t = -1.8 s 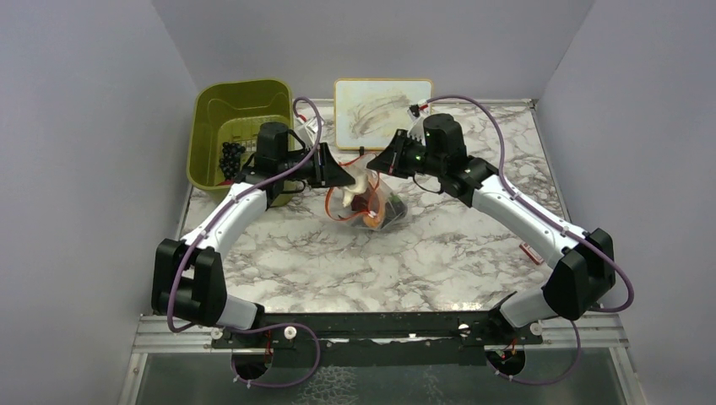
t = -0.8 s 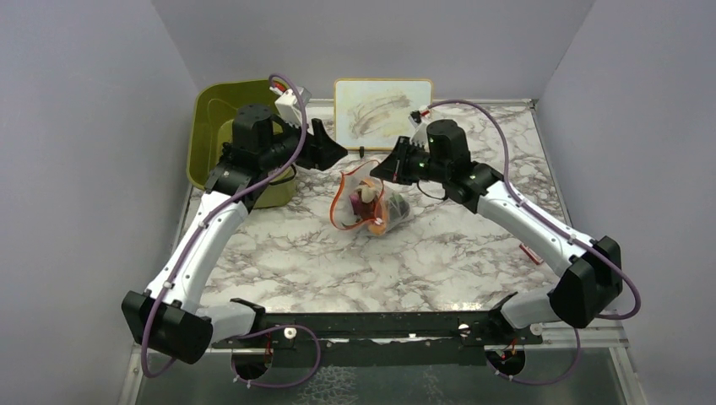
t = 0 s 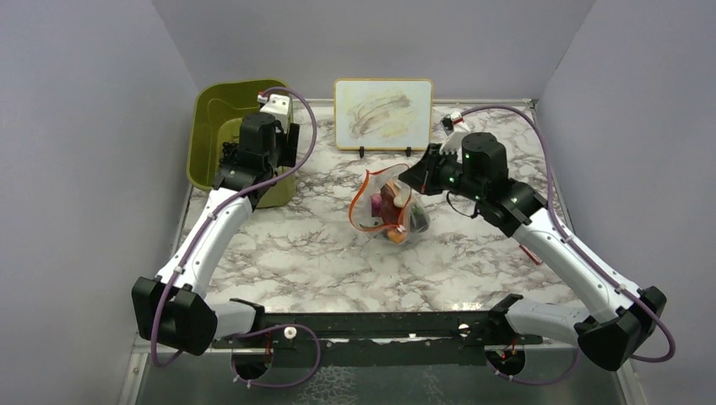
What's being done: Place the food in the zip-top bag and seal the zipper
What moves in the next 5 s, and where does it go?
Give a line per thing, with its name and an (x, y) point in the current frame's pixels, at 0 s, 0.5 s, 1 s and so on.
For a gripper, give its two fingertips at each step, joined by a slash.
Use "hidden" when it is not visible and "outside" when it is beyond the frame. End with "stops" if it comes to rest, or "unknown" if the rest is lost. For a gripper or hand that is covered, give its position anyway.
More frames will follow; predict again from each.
clear zip-top bag with orange zipper: (388, 206) (391, 208) (393, 211) (398, 214) (399, 214) (401, 214) (403, 218) (402, 223) (398, 224) stops
bunch of dark grapes: (232, 159) hidden hidden (232, 161) (232, 162) (236, 163) (241, 160) (243, 152) (238, 133) (246, 116) (278, 102)
cream oyster mushroom: (397, 195) (401, 199) (404, 205) (409, 207) (411, 206) (414, 205) (414, 209) (411, 214) stops
orange round fruit: (396, 235) (398, 238) (401, 241) (407, 244) (408, 243) (409, 243) (411, 247) (410, 253) (405, 254) stops
robot's left gripper: (261, 142)/(288, 146) (223, 134)/(253, 137) (221, 131)/(241, 132) (222, 141)/(247, 140) (216, 154)/(243, 154) (228, 158)/(243, 158) (241, 153)/(249, 153) (239, 138)/(247, 137) (233, 122)/(241, 121) (234, 94)/(243, 93) (277, 84)/(285, 85)
robot's right gripper: (400, 176)/(401, 176) (406, 178)/(407, 178) (408, 182)/(409, 182) (412, 185)/(413, 185) (415, 184)/(416, 184) (417, 183)/(419, 183) (416, 186)/(417, 186) (416, 192)/(417, 192) (409, 195)/(410, 195) stops

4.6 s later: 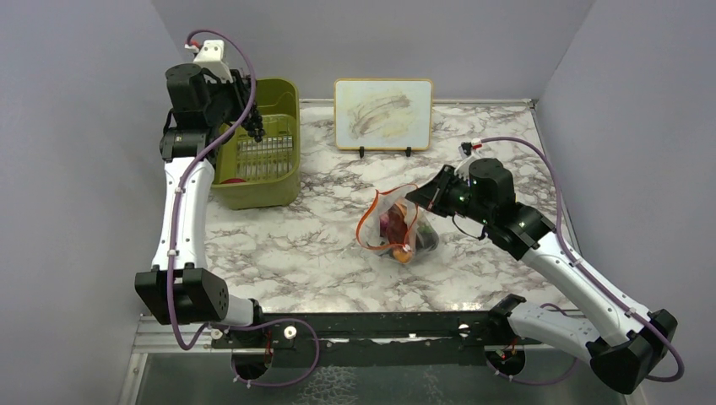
clear zip-top bag with orange zipper: (396, 224) (395, 224) (388, 213) (376, 205) (376, 207) (379, 206) (386, 204) (384, 203) (383, 202) (383, 201) (373, 206)
bunch of dark grapes: (249, 113) (285, 98) (335, 122) (364, 162) (376, 188) (369, 188) (368, 192) (359, 200) (355, 204) stops
cream oyster mushroom: (407, 214) (406, 213) (399, 203) (386, 194) hidden hidden hidden hidden hidden hidden hidden
orange round fruit: (403, 254) (401, 252) (390, 240) (381, 233) (381, 228) (380, 229) (384, 229) (382, 229) (383, 228) (385, 227) (379, 233)
robot's left gripper: (244, 95)/(253, 95) (282, 84)/(290, 85) (333, 108)/(337, 110) (369, 148)/(371, 151) (379, 171)/(382, 176) (374, 177)/(378, 182) (372, 189)/(377, 197) (366, 186)/(376, 201) (344, 175)/(358, 193) (339, 200)/(351, 212) (350, 205)/(351, 206)
robot's right gripper: (408, 195)/(409, 195) (407, 192)/(408, 193) (398, 180)/(399, 180) (393, 172)/(394, 173) (389, 168)/(389, 169) stops

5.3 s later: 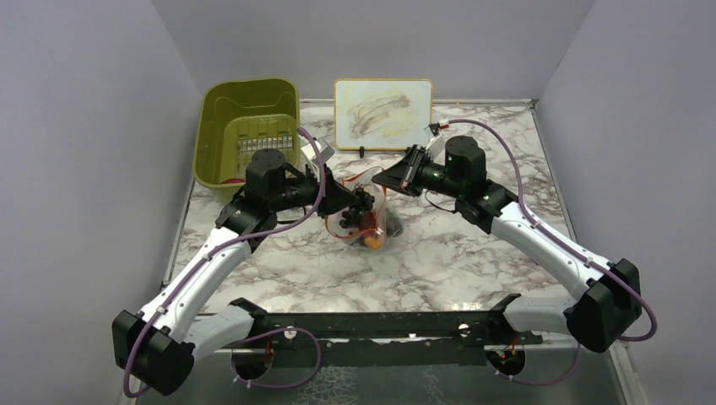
clear zip-top bag with orange zipper: (364, 210) (362, 211) (361, 213) (363, 219) (365, 225) (364, 229) (357, 225) (350, 219) stops
bunch of dark grapes: (357, 208) (355, 208) (354, 209) (353, 215) (352, 222) (349, 229) (340, 230) (334, 226) stops
orange round fruit: (374, 239) (372, 242) (370, 244) (373, 250) (375, 255) (375, 259) (367, 255) (359, 250) stops
robot's left gripper: (359, 198)/(360, 199) (360, 199)/(366, 205) (345, 177)/(360, 193) (339, 182)/(352, 204) (347, 192)/(353, 204) (351, 195)/(352, 196) (340, 186)/(340, 186) stops
robot's right gripper: (373, 178)/(374, 179) (370, 181)/(371, 181) (371, 184)/(372, 184) (372, 194)/(373, 194) (368, 200)/(368, 200) (367, 202)/(367, 202) (382, 224)/(388, 213) (369, 264)/(372, 241) (352, 251)/(357, 230) (349, 247)/(351, 234) (352, 244)/(354, 234)

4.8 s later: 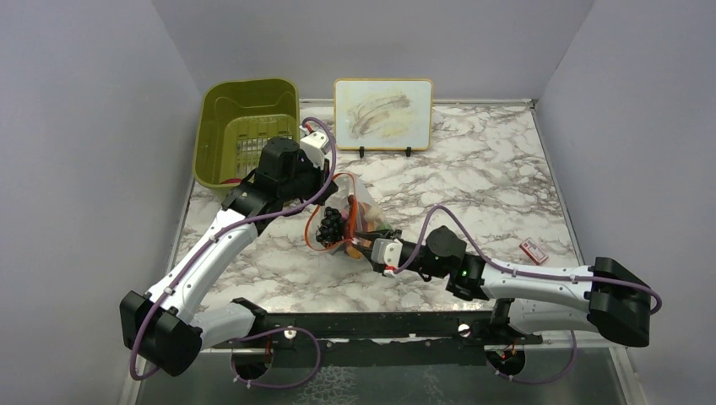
clear zip-top bag with orange zipper: (347, 217) (349, 213) (353, 211) (358, 220) (355, 227) (353, 231) (352, 232) (351, 232) (351, 231) (355, 231) (371, 232)
olive green plastic bin: (247, 143) (247, 143) (247, 143) (247, 143) (247, 143) (248, 147) (251, 157) (242, 171) (244, 171) (248, 170) (264, 161)
bunch of dark grapes: (331, 226) (337, 220) (343, 217) (351, 227) (353, 239) (353, 245) (352, 245) (351, 242) (351, 241) (355, 240) (370, 240)
cream oyster mushroom: (364, 211) (364, 211) (364, 210) hidden hidden (369, 223) (368, 223) (367, 223) (368, 222) (373, 222) (389, 222)
magenta sweet potato: (233, 183) hidden hidden hidden hidden hidden (228, 190) (216, 206) hidden hidden hidden
orange round fruit: (356, 248) (366, 240) (376, 233) (383, 233) (386, 238) (387, 241) (388, 241) (388, 239) (389, 239) (393, 239) (408, 236)
robot's left gripper: (338, 188)/(338, 188) (337, 187)/(337, 187) (326, 170)/(328, 171) (300, 158)/(323, 159) (285, 120)/(308, 119) (298, 127)/(308, 129) (298, 165)/(300, 167) (273, 185)/(292, 187) (232, 214)/(245, 197) (224, 239)/(231, 228) (217, 210)/(220, 209)
robot's right gripper: (352, 244)/(354, 234) (353, 240)/(354, 238) (388, 224)/(389, 222) (389, 233)/(390, 230) (390, 240)/(391, 238) (386, 234)/(387, 231) (386, 234)/(387, 232) (386, 233)/(387, 231) (387, 233)/(388, 230) (388, 232)/(389, 229) (412, 220)/(413, 218)

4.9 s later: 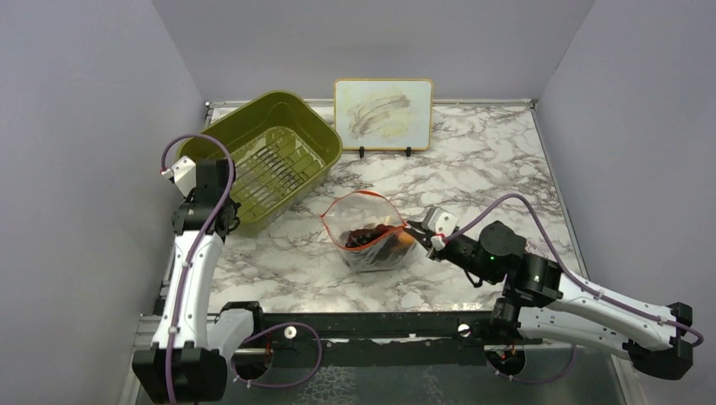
clear zip-top bag with orange zipper: (368, 232) (384, 233) (388, 232) (389, 232) (390, 232) (399, 229) (412, 226) (405, 223) (393, 222) stops
olive green plastic bin: (261, 162) (278, 156) (273, 151) (261, 146) (250, 142) (245, 140) (245, 140) (246, 141) (250, 144) stops
bunch of dark grapes: (367, 239) (382, 240) (386, 241) (387, 241) (388, 241) (395, 242) (407, 243) (401, 241) (391, 238) stops
cream oyster mushroom: (386, 223) (401, 221) (405, 220) (406, 219) (407, 218) hidden hidden hidden hidden hidden hidden
magenta sweet potato: hidden (299, 188) hidden hidden hidden hidden hidden hidden (264, 170) stops
orange round fruit: (405, 237) (421, 230) (425, 228) (427, 227) (428, 226) (432, 229) (438, 233) (432, 228) (419, 224) (416, 223) (414, 222)
robot's left gripper: (219, 212)/(221, 210) (221, 202)/(224, 201) (219, 185)/(221, 184) (207, 188)/(209, 186) (199, 182)/(211, 171) (210, 151)/(230, 147) (245, 139)/(271, 142) (263, 144)/(287, 150) (283, 156)/(291, 159) (279, 134)/(286, 137) (284, 145)/(302, 152)
robot's right gripper: (405, 224)/(406, 222) (423, 216)/(425, 214) (423, 215)/(424, 213) (425, 214)/(427, 212) (427, 211)/(429, 209) (432, 210)/(433, 208) (435, 207)/(437, 205) (431, 203)/(433, 201) (419, 200)/(420, 198) (414, 198)/(415, 196) (409, 199)/(411, 197)

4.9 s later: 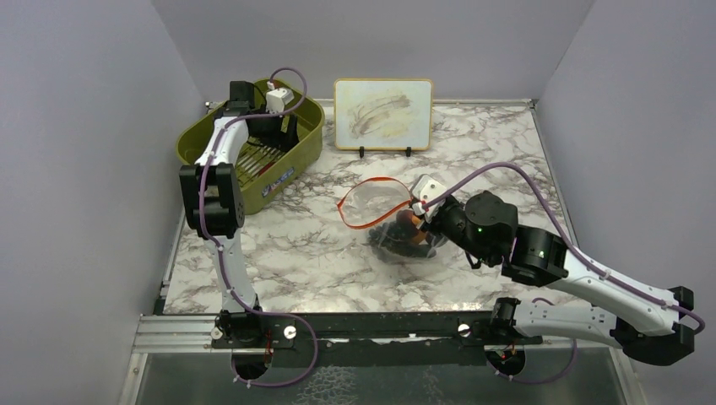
clear zip-top bag with orange zipper: (392, 219) (384, 214) (377, 209) (373, 208) (369, 206) (381, 209) (399, 213) (401, 211) (397, 208) (394, 207) (390, 206)
olive green plastic bin: (252, 144) (252, 145) (253, 145) (265, 155) (277, 165) (280, 168) (280, 168) (282, 167) (284, 167) (271, 164) (259, 160)
bunch of dark grapes: (388, 237) (382, 233) (376, 228) (371, 226) (366, 224) (375, 227) (390, 231) (392, 231) (389, 228) (386, 227) (383, 226)
magenta sweet potato: (264, 170) (265, 171) (265, 171) (275, 183) (284, 195) (285, 198) (285, 199) (293, 197) (303, 194) (297, 187) (292, 177)
orange round fruit: (415, 223) (409, 217) (404, 211) (400, 210) (396, 208) (405, 211) (421, 215) (422, 214) (418, 211) stops
robot's left gripper: (282, 140)/(300, 147) (281, 158)/(296, 165) (284, 138)/(288, 139) (288, 132)/(300, 134) (306, 177)/(319, 177) (299, 146)/(315, 145) (279, 116)/(299, 122) (265, 112)/(283, 120) (240, 131)/(250, 133) (214, 147)/(223, 148) (204, 143)/(212, 143)
robot's right gripper: (412, 199)/(413, 196) (403, 195)/(405, 192) (397, 186)/(398, 184) (384, 181)/(385, 179) (390, 181)/(391, 179) (396, 185)/(397, 183) (419, 188)/(421, 185) (421, 187)/(422, 185) (416, 185)/(418, 183) stops

